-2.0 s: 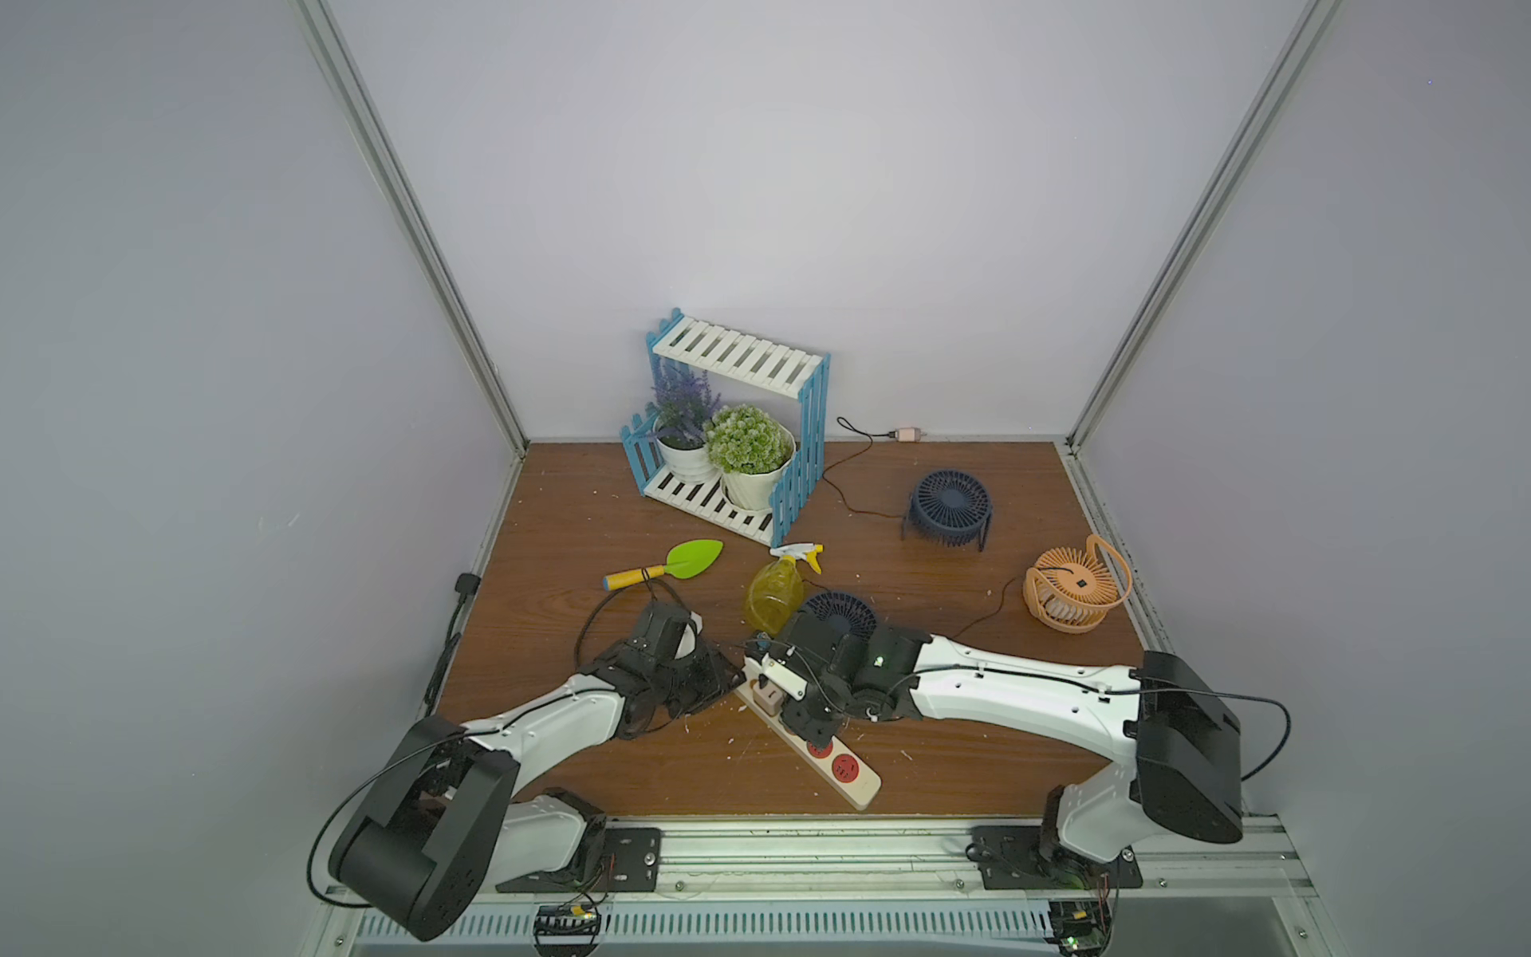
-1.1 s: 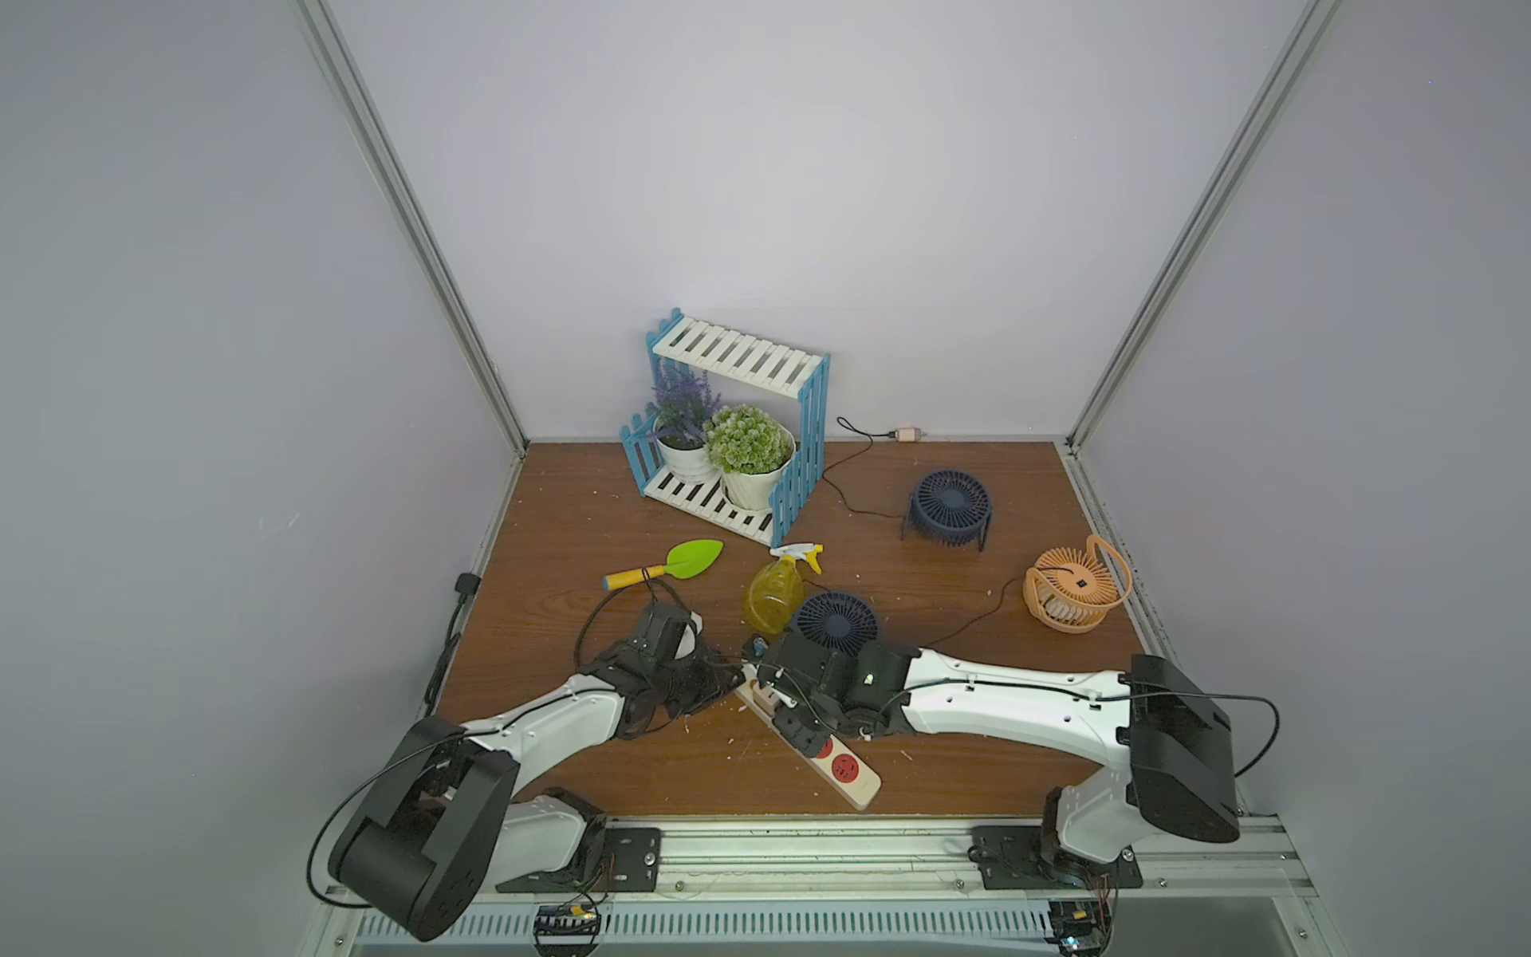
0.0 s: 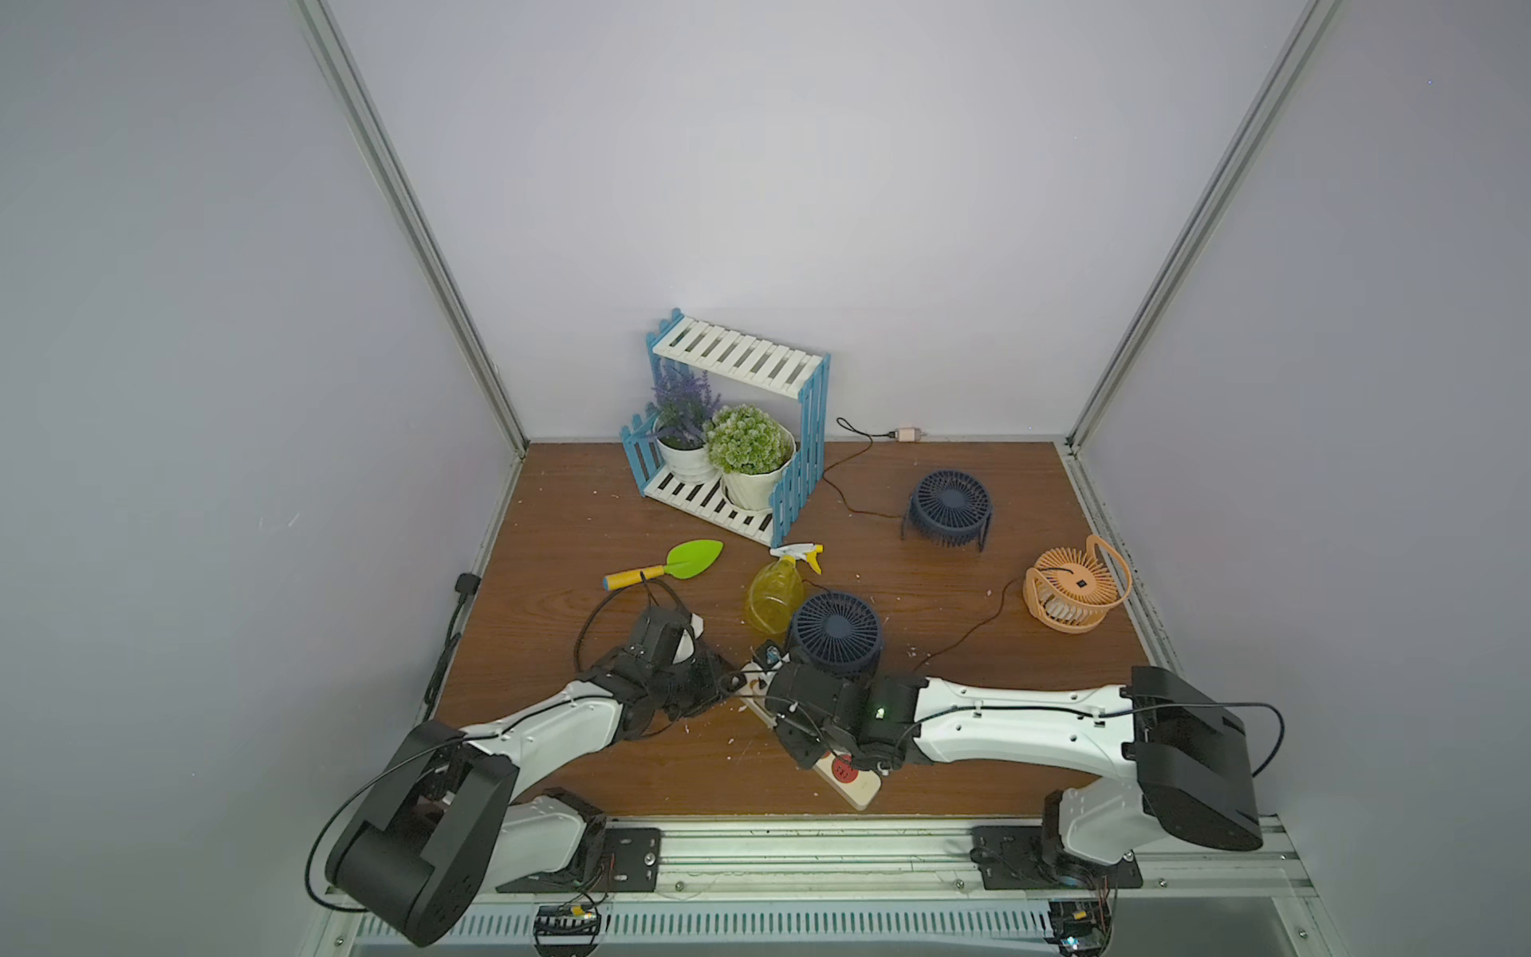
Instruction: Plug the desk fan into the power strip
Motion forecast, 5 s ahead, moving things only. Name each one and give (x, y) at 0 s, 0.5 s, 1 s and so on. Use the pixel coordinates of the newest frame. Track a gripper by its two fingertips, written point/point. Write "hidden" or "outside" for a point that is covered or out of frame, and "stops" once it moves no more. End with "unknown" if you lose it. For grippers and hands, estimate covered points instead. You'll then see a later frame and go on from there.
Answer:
dark blue desk fan: (950, 507) (950, 507) (950, 507) (950, 507) (950, 507) (950, 507) (950, 507) (949, 508) (941, 515) (932, 544) (930, 580)
pink plug adapter: (907, 433) (907, 433) (907, 433) (907, 433) (907, 433) (907, 433) (907, 433) (907, 433) hidden (917, 455) (917, 482)
robot's left gripper: (732, 688)/(746, 680) (724, 673)/(745, 665) (706, 612)/(748, 610) (699, 589)/(745, 586) (692, 610)/(738, 603) (690, 619)/(735, 610) (688, 622)/(733, 611) (690, 623)/(734, 611) (698, 621)/(742, 611) (723, 630)/(767, 626) (734, 630)/(777, 627)
robot's right gripper: (792, 726)/(800, 719) (783, 725)/(796, 712) (779, 723)/(814, 685) (842, 580)/(893, 562) (843, 519)/(870, 513) (837, 499)/(855, 493) (838, 493)/(850, 489) (851, 503)/(851, 503) (904, 483)/(904, 483) (966, 549)/(966, 549) (980, 631)/(980, 631)

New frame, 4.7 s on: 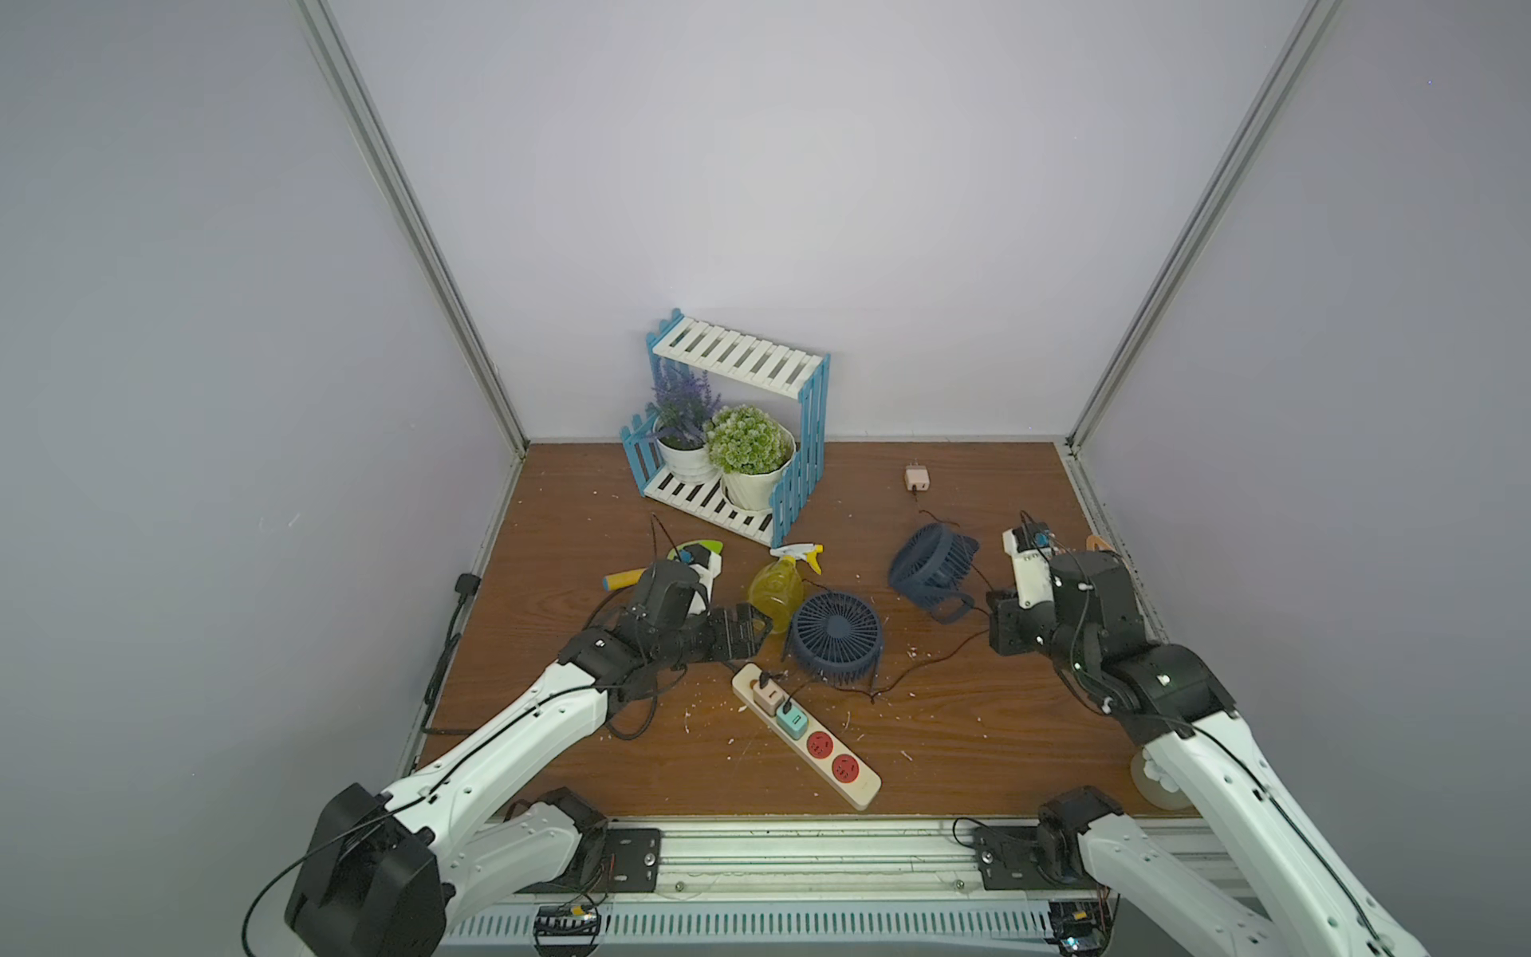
dark blue desk fan: (933, 567) (928, 592) (923, 615) stops
pink plug adapter: (916, 478) (917, 485) (919, 490) hidden hidden hidden hidden hidden (830, 534) (813, 589) (803, 601)
robot's left gripper: (727, 627)/(771, 624) (735, 628)/(778, 625) (729, 624)/(774, 621) (734, 604)/(779, 600) (733, 606)/(779, 601) (731, 604)/(778, 599) (727, 598)/(774, 592) (726, 571)/(768, 555) (749, 579)/(788, 563) (763, 590)/(798, 577) (790, 601)/(808, 596)
robot's right gripper: (989, 597)/(989, 597) (955, 645)/(973, 645) (946, 553)/(1008, 551) (901, 487)/(946, 487) (904, 494)/(937, 492) (910, 495)/(935, 492) (913, 494)/(928, 493) (900, 454)/(916, 448) (831, 552)/(840, 531) (817, 614)/(821, 589) (813, 626)/(815, 600)

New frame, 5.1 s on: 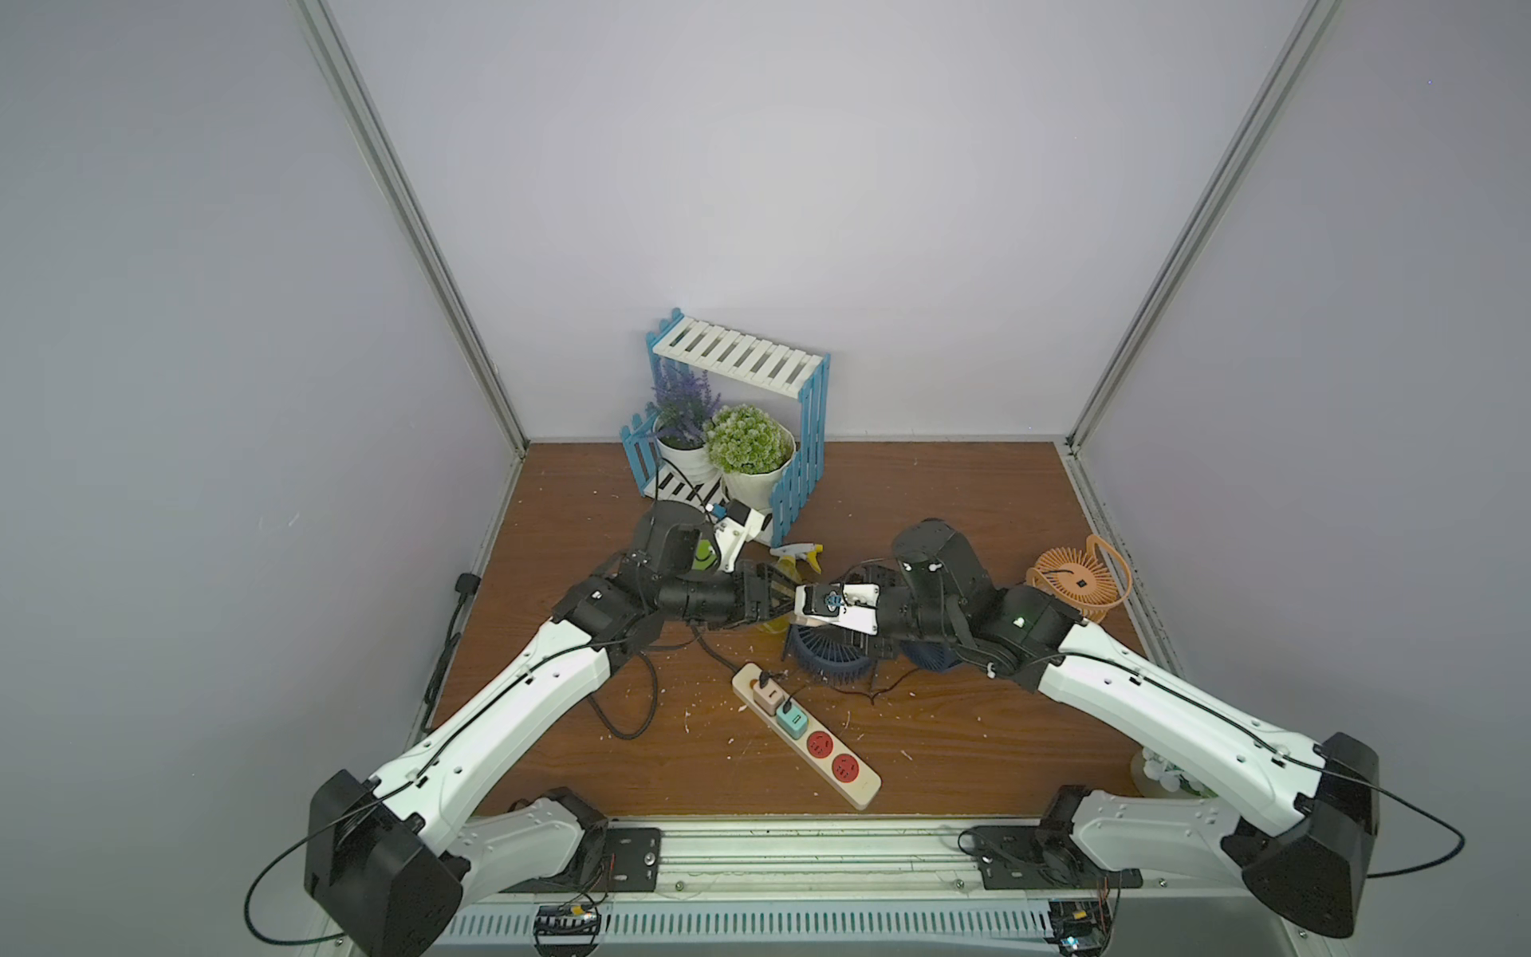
pink plug adapter: (801, 603) (799, 605) (797, 605) (805, 589) (796, 542) (795, 539) (797, 544) (799, 562) (803, 562) (828, 610) (840, 728)
robot's left gripper: (792, 601)/(809, 596) (799, 608)/(810, 604) (800, 617)/(813, 612) (799, 607)/(807, 604) (788, 553)/(794, 549) (790, 554)/(794, 551) (794, 560)/(798, 558) (796, 578)/(800, 576) (803, 578)/(807, 577) (765, 628)/(791, 619) (721, 698)/(761, 681)
robot's right gripper: (813, 626)/(816, 600) (814, 629)/(816, 603) (812, 629)/(814, 603) (820, 629)/(835, 581) (820, 611)/(831, 602) (814, 543)/(807, 548) (805, 552)/(802, 552) (818, 552)/(812, 553) (813, 564)/(811, 564) (838, 610)/(840, 607) (852, 754)/(858, 745)

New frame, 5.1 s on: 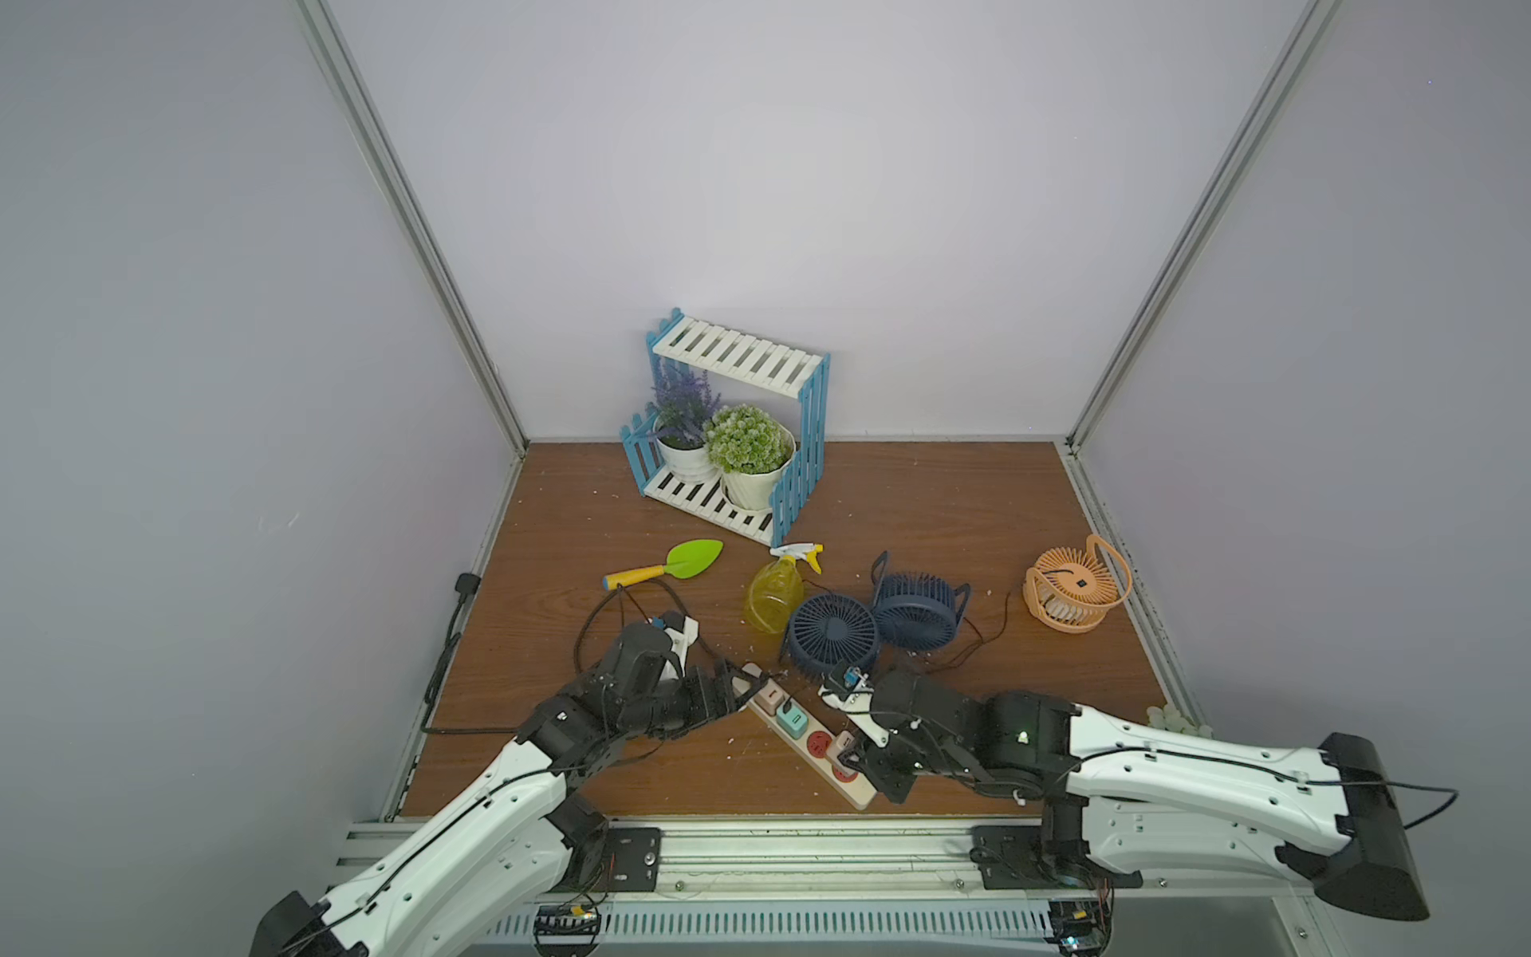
robot's left gripper: (722, 704)/(759, 685) (725, 706)/(762, 688) (734, 702)/(765, 688) (736, 701)/(766, 687) (737, 700)/(766, 687) (738, 699)/(765, 687) (738, 699)/(766, 687) (737, 699)/(765, 688) (715, 694)/(756, 684) (674, 638)/(728, 632) (571, 605)/(630, 586)
robot's right gripper: (846, 756)/(852, 747) (813, 739)/(820, 730) (821, 747)/(828, 739) (818, 745)/(826, 736) (818, 745)/(826, 737) (819, 753)/(826, 745) (818, 753)/(826, 745) (814, 757)/(823, 748) (820, 772)/(865, 732) (883, 660)/(944, 639) (984, 574)/(1046, 584)

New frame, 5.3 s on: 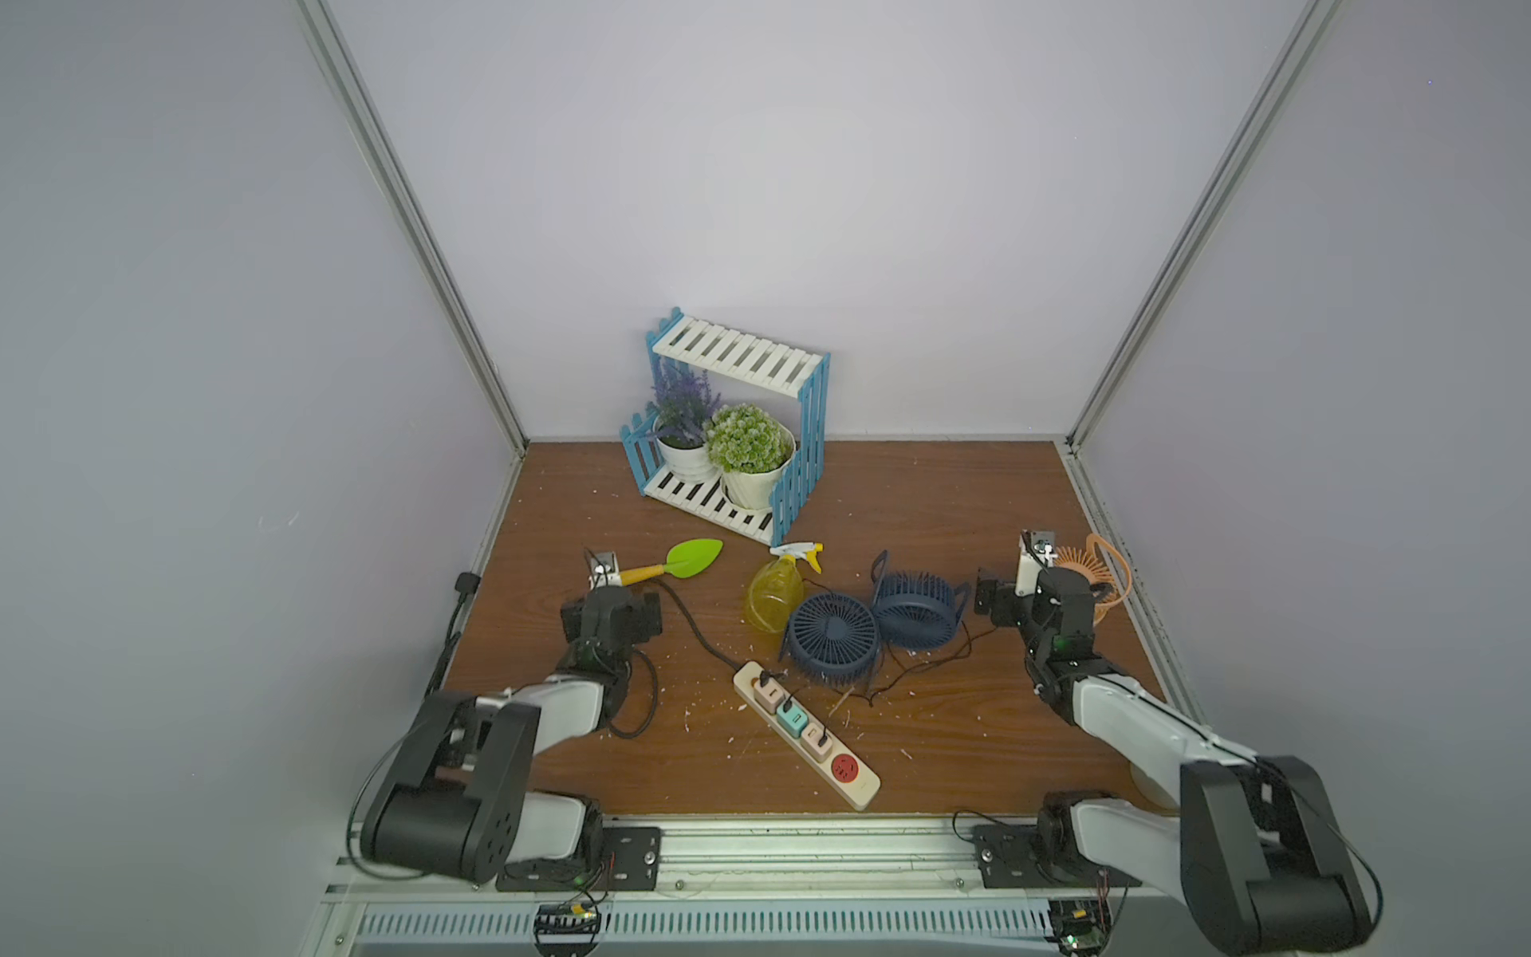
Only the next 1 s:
robot's right gripper: (983, 570)/(1043, 573) (960, 560)/(1016, 557) (958, 554)/(1014, 550)

